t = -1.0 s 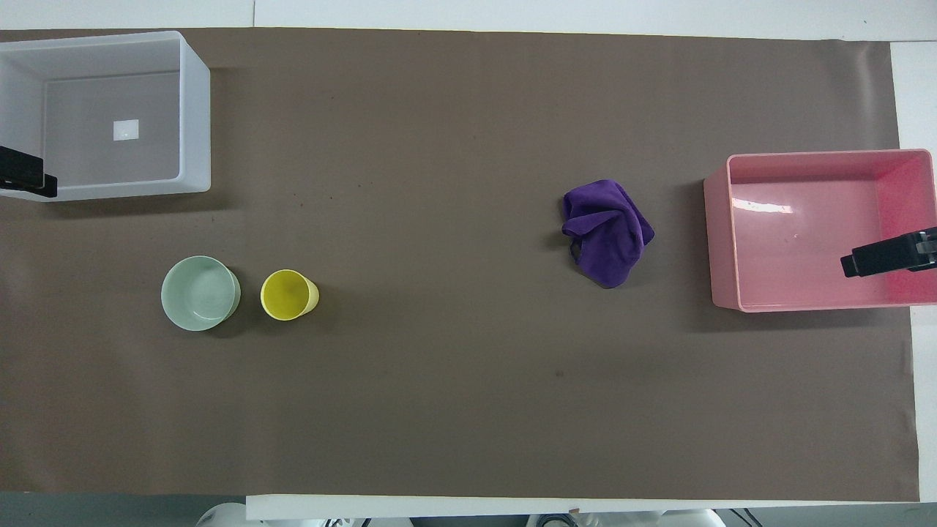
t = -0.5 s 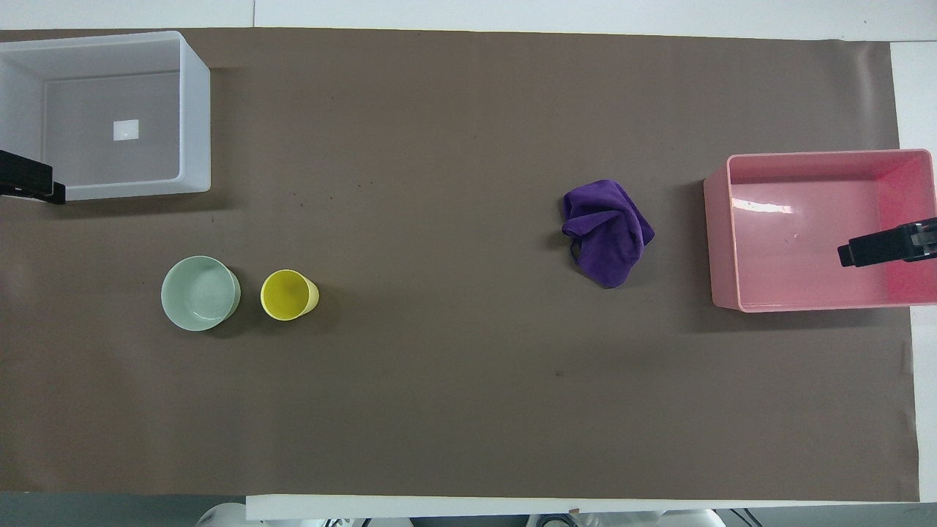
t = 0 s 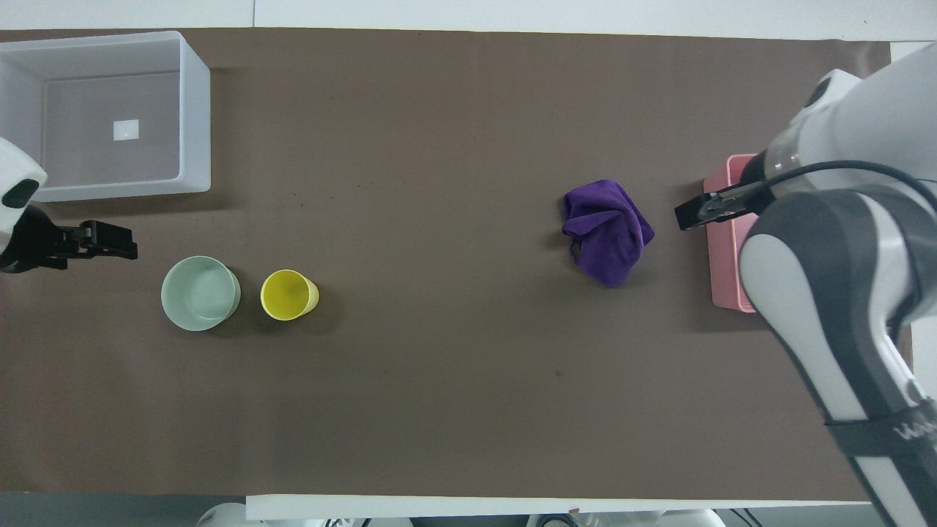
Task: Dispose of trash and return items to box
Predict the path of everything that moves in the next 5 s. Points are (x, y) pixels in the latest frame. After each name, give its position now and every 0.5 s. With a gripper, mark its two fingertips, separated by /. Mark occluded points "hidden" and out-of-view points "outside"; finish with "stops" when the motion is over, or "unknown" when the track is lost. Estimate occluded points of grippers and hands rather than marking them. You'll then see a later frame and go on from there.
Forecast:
pale green bowl: (201, 293) (201, 293) (198, 304) (213, 314) (191, 292) (142, 250) (87, 131) (123, 123) stops
purple cloth: (606, 231) (606, 231) (607, 231) (619, 216) (705, 219) (831, 255) (811, 272) (799, 268) (786, 261) stops
robot's left gripper: (127, 249)/(61, 258) (184, 310)/(127, 319) (194, 327)/(163, 332) (180, 322)/(175, 322) (157, 307)/(155, 308) (97, 260)/(95, 261) (44, 146)/(43, 147) (87, 137)/(86, 137) (101, 126)/(75, 137) (110, 161)/(49, 181) (277, 289)/(220, 302)
robot's right gripper: (750, 205)/(687, 222) (648, 223)/(598, 240) (625, 228)/(601, 237) (630, 210)/(628, 211) (715, 214)/(712, 214) (858, 255)/(855, 255) (831, 272)/(828, 272) (824, 268)/(810, 269) (834, 245)/(775, 248) (843, 250)/(771, 252) (916, 241)/(834, 241)

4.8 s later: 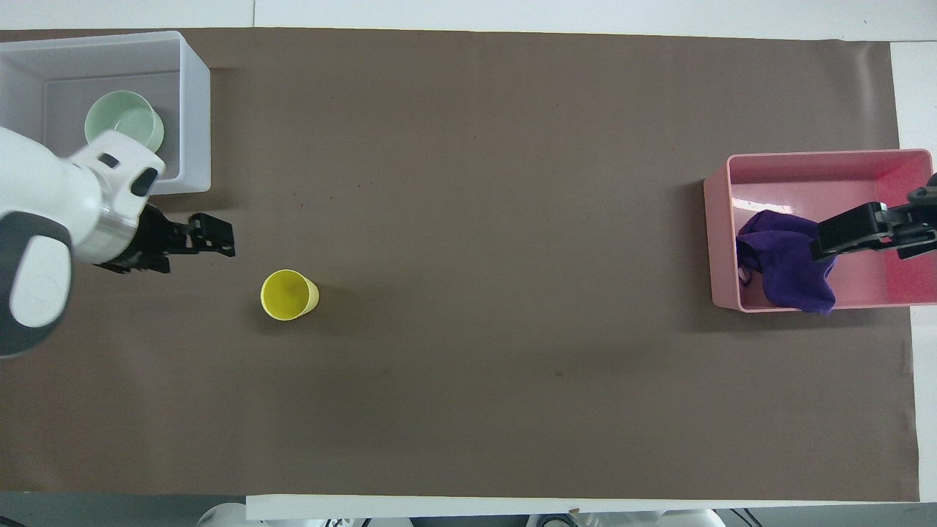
yellow cup: (290, 294) (290, 294) (290, 296) (289, 284) (200, 192) (107, 138) (101, 126) stops
robot's left gripper: (225, 247)/(164, 262) (293, 307)/(240, 320) (282, 307)/(253, 315) (269, 305)/(268, 306) (179, 205)/(177, 206) (60, 151)/(58, 152) (77, 142)/(76, 143) (92, 126)/(61, 156) (71, 118)/(20, 158) (21, 213)/outside (45, 207)/outside
robot's right gripper: (896, 249)/(816, 251) (918, 237)/(839, 237) (909, 239)/(831, 239) (907, 240)/(829, 240) (903, 227)/(826, 227) (904, 227)/(827, 227) (914, 228)/(836, 228) (917, 228)/(838, 228) stops

